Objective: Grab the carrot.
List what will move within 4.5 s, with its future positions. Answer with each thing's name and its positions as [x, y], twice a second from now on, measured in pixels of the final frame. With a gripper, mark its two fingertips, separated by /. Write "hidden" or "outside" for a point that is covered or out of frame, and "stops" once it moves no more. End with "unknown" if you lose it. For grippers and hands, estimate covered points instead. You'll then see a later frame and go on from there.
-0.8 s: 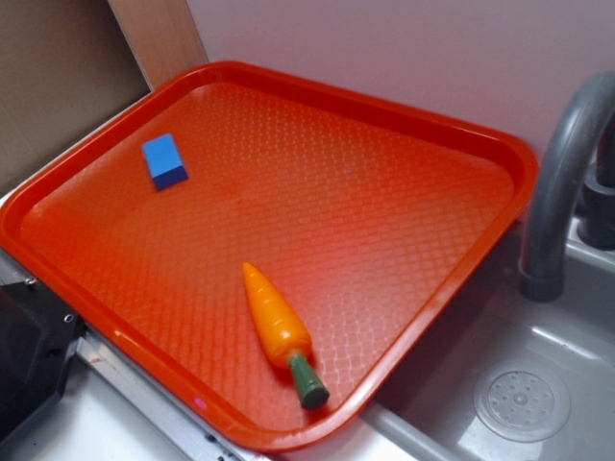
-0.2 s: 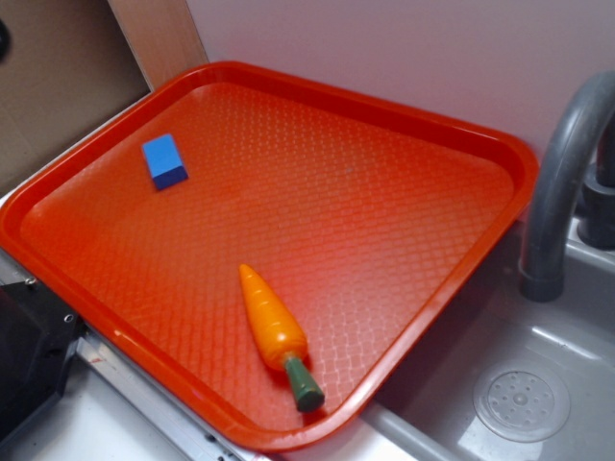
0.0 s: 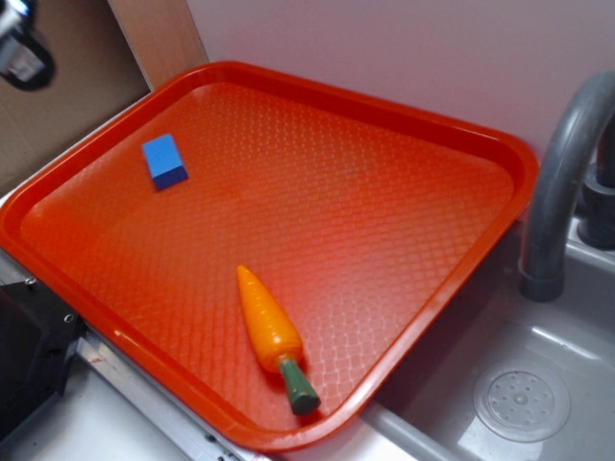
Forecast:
orange toy carrot with green stem: [274, 336] [276, 336] [277, 335] [277, 335] [275, 339] [280, 347] [258, 329] [223, 186] [155, 90] [94, 25]
robot's right gripper: [38, 18]/[51, 58] [236, 74]/[215, 144] [311, 168]/[247, 234] [304, 277]/[215, 304] [319, 352]/[230, 354] [330, 365]/[253, 367] [319, 334]/[250, 343] [278, 172]/[219, 211] [185, 58]/[146, 106] [109, 2]/[103, 44]

